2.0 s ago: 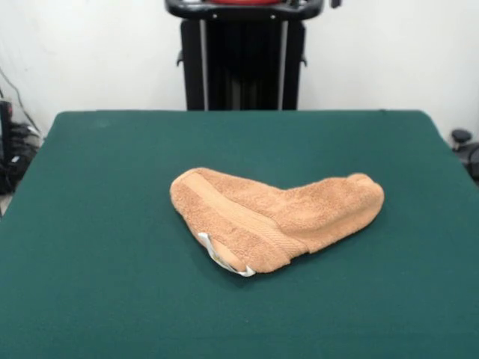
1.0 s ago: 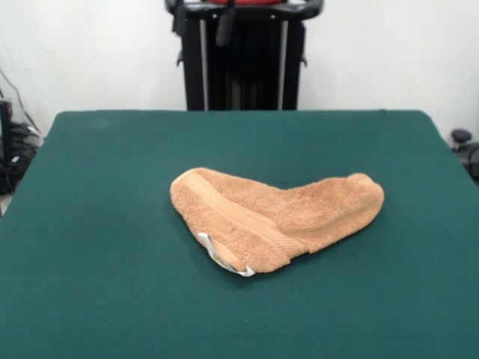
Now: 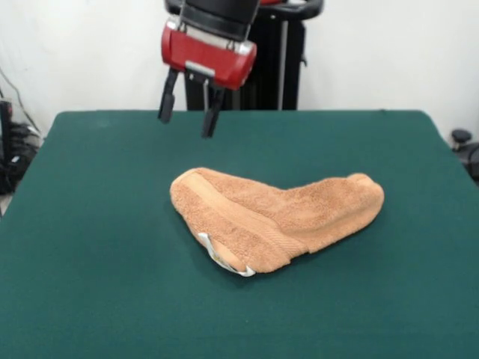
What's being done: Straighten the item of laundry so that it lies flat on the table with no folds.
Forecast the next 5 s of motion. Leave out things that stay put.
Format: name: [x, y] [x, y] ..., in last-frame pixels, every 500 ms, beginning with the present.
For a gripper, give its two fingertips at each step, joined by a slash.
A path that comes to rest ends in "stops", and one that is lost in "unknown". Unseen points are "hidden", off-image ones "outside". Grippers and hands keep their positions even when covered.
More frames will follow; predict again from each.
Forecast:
gripper: [204, 125]/[173, 114] [197, 160]/[167, 148] [196, 172]/[166, 159] [193, 186]/[162, 174] [209, 201]/[179, 188] [263, 207]/[233, 196] [261, 206]/[235, 192] [235, 176]/[212, 162] [237, 159]/[216, 145] [221, 158]/[200, 143] [217, 161]/[197, 147]

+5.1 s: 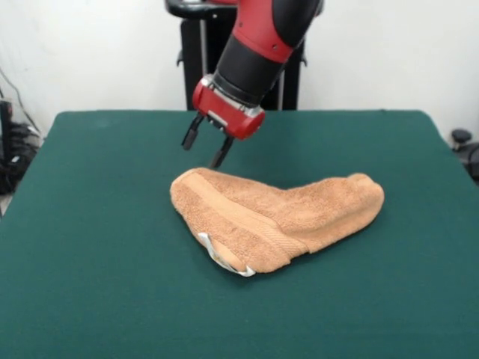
gripper: [212, 167]/[192, 152] [197, 180]/[178, 165] [196, 188]/[178, 173] [196, 188]/[178, 172] [195, 182]/[176, 166] [175, 172]/[156, 155] [184, 182]/[165, 165] [199, 192]/[182, 175] [195, 195]/[179, 178] [172, 198]/[157, 180] [171, 200]/[155, 182]

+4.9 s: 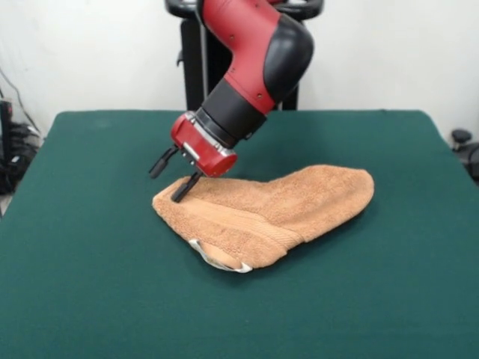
orange towel: [263, 212] [263, 213] [263, 214] [264, 215] [266, 215] [268, 217] [269, 219] [272, 220] [283, 220] [289, 216] [288, 212]
gripper: [171, 199]/[156, 182] [167, 202]/[153, 184] [169, 203]/[156, 185] [173, 204]/[160, 187] [180, 207]/[167, 190] [178, 199]/[178, 199] [179, 199]/[179, 199] [185, 194]/[185, 194] [212, 177]/[212, 177] [235, 160]/[235, 160] [236, 143]/[236, 143]

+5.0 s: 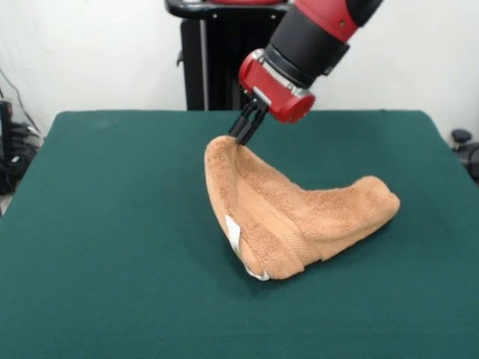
orange towel: [288, 212] [292, 204] [298, 188] [308, 173] [318, 158] [329, 150] [335, 167] stops
gripper: [237, 141]/[237, 141] [250, 119]/[250, 119] [270, 94]/[270, 94] [293, 72]/[293, 72] [319, 55]/[319, 55] [319, 34]/[319, 34] [319, 16]/[319, 16] [338, 12]/[338, 12] [330, 23]/[330, 23] [298, 76]/[298, 76] [283, 119]/[283, 119]

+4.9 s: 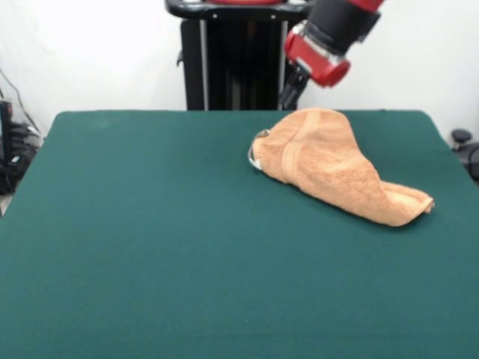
gripper: [284, 109]/[284, 109] [289, 133]/[289, 133] [300, 139]/[300, 139] [295, 144]/[295, 144] [295, 135]/[293, 132] [294, 136]/[282, 117] [296, 134]/[284, 116] [309, 138]/[295, 120] [324, 149]/[310, 131] [353, 163]/[337, 145] [376, 175]/[362, 156]

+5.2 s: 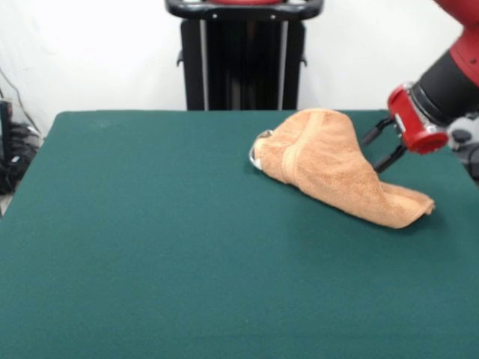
orange towel: [336, 168] [335, 168] [332, 167] [332, 167] [330, 168] [325, 170] [322, 171] [316, 174] [301, 180] [275, 187] [246, 192]
gripper: [374, 170]/[365, 149] [359, 165]/[357, 146] [346, 173]/[346, 154] [345, 174]/[345, 155] [345, 176]/[345, 157] [339, 181]/[338, 162] [334, 179]/[333, 172] [328, 179]/[328, 179] [319, 183]/[319, 183] [294, 191]/[294, 191] [266, 180]/[266, 179]

